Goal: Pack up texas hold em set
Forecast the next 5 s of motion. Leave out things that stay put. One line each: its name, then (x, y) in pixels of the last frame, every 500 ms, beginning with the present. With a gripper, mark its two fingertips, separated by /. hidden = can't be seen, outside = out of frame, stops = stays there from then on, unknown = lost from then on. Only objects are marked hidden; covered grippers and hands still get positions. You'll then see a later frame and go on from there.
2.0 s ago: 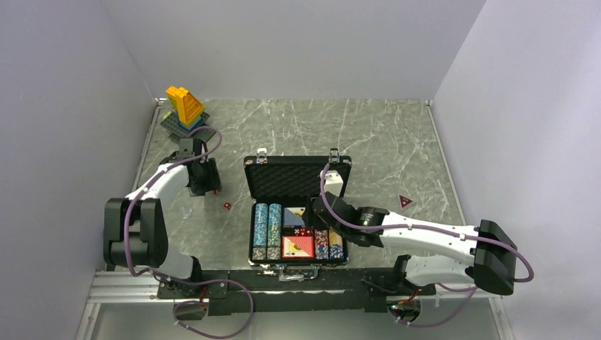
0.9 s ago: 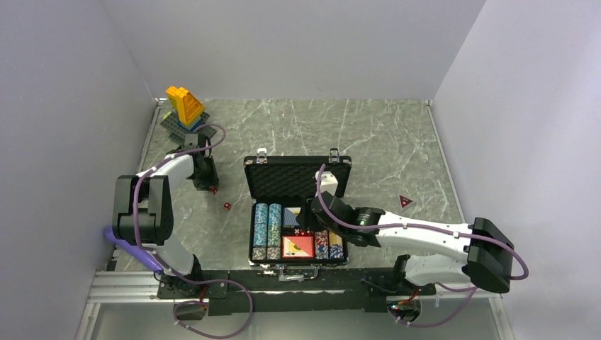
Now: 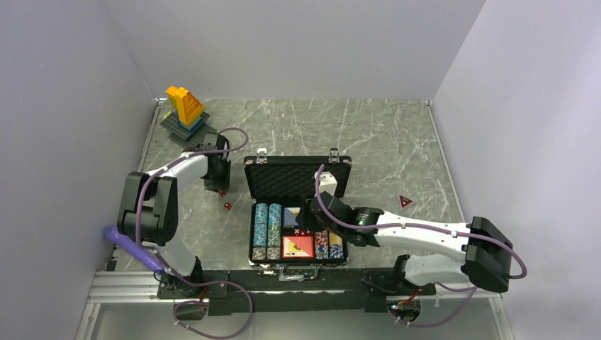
left gripper: (213, 191)/(226, 190) (212, 193)/(229, 191) (214, 195)/(226, 193) (215, 195)/(225, 193) (221, 203)/(229, 200) (236, 228)/(243, 224) (267, 236)/(274, 233) (284, 234)/(291, 230) (290, 233)/(297, 230) stops

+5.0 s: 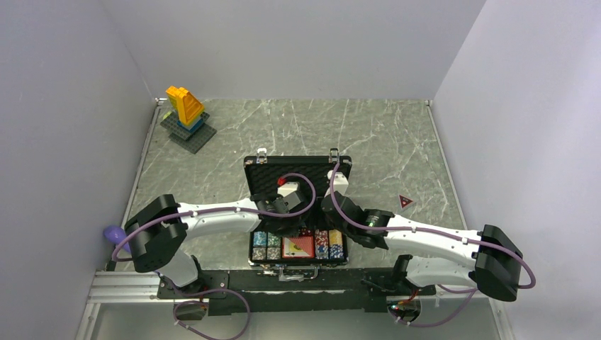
left gripper: (291, 234)/(300, 231) (290, 233)/(302, 229) (268, 227)/(283, 224) (242, 220)/(259, 218) (215, 213)/(235, 211) (207, 205)/(228, 203) (213, 206)/(230, 205) (220, 206)/(229, 204) (221, 208)/(230, 206) (233, 221)/(241, 216) (262, 234)/(269, 230)
right gripper: (307, 214)/(312, 225) (308, 214)/(313, 225) (317, 211)/(322, 222) (329, 206)/(333, 218) (340, 202)/(345, 213) stops

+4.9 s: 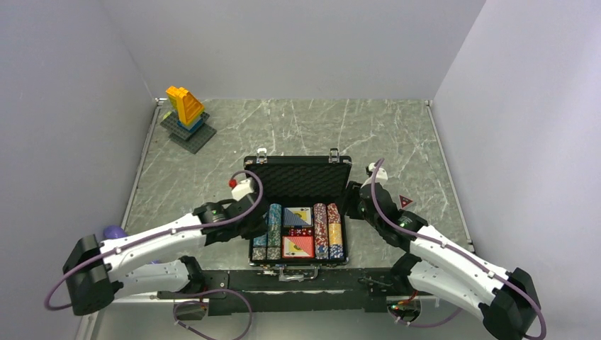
left gripper: (260, 235)/(267, 230) (281, 228)/(287, 225) (282, 233)/(289, 229) (285, 233)/(292, 230) (286, 233)/(295, 230) (283, 232)/(296, 229) (257, 226)/(274, 223) (222, 206)/(243, 204) (212, 203)/(233, 202) stops
right gripper: (343, 202)/(347, 214) (342, 203)/(347, 215) (342, 203)/(347, 215) (342, 203)/(346, 215) (341, 204)/(346, 215) (343, 203)/(347, 214) (358, 194)/(362, 206) (387, 188)/(398, 200) (400, 192)/(417, 209) (395, 193)/(418, 209) (384, 194)/(408, 204)

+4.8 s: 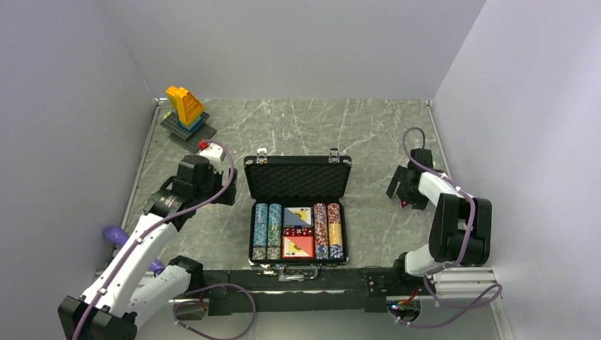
red and black triangular marker: (405, 201) (391, 195) (383, 192) (383, 192) (381, 193) (385, 199) (364, 209) (342, 221) (334, 224) hidden hidden
right gripper: (388, 195)/(411, 207) (374, 190)/(399, 197) (365, 185)/(391, 192) (365, 185)/(390, 192) (367, 186)/(389, 192) (371, 193)/(391, 199) (351, 204)/(371, 210) (331, 215)/(350, 221) (321, 218)/(339, 224) (303, 219)/(320, 226) (278, 219)/(295, 224)

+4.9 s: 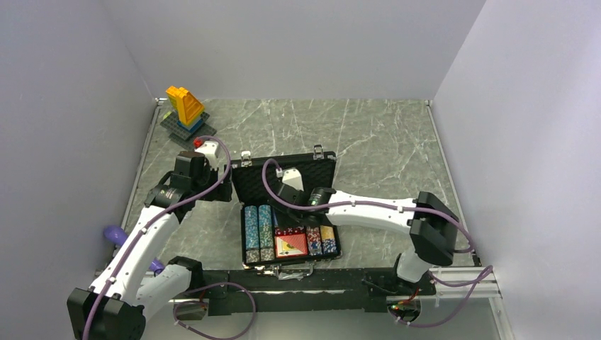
left gripper: (208, 201)/(229, 200) (208, 201)/(229, 200) (208, 201)/(229, 201) (204, 203)/(226, 202) (192, 197)/(215, 190) (174, 207)/(201, 194) (172, 210)/(196, 199) (174, 215)/(196, 205) stops
right gripper: (279, 219)/(296, 224) (274, 219)/(292, 222) (272, 219)/(292, 219) (271, 210)/(295, 215) (320, 155)/(344, 163) (339, 140)/(364, 147) (344, 140)/(368, 148) stops

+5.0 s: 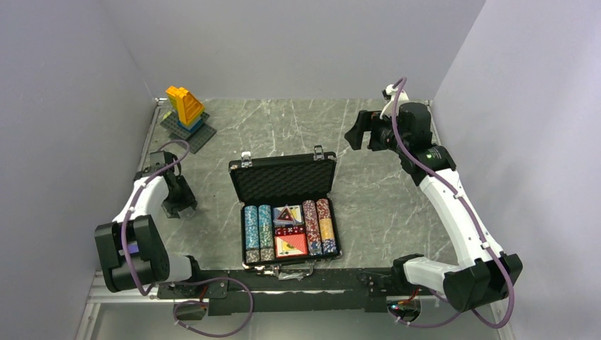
clear round dealer button: (186, 213) (208, 215) (224, 222) (244, 231) (260, 234) (274, 237) (286, 241) stops
left gripper: (177, 217)/(194, 207) (198, 218)/(215, 209) (214, 225)/(233, 219) (233, 234)/(253, 228) (250, 236)/(269, 231) (264, 238)/(284, 235) (275, 241)/(296, 239) (274, 239)/(299, 239) (265, 218)/(289, 221) (255, 169)/(280, 173) (252, 138)/(276, 142)

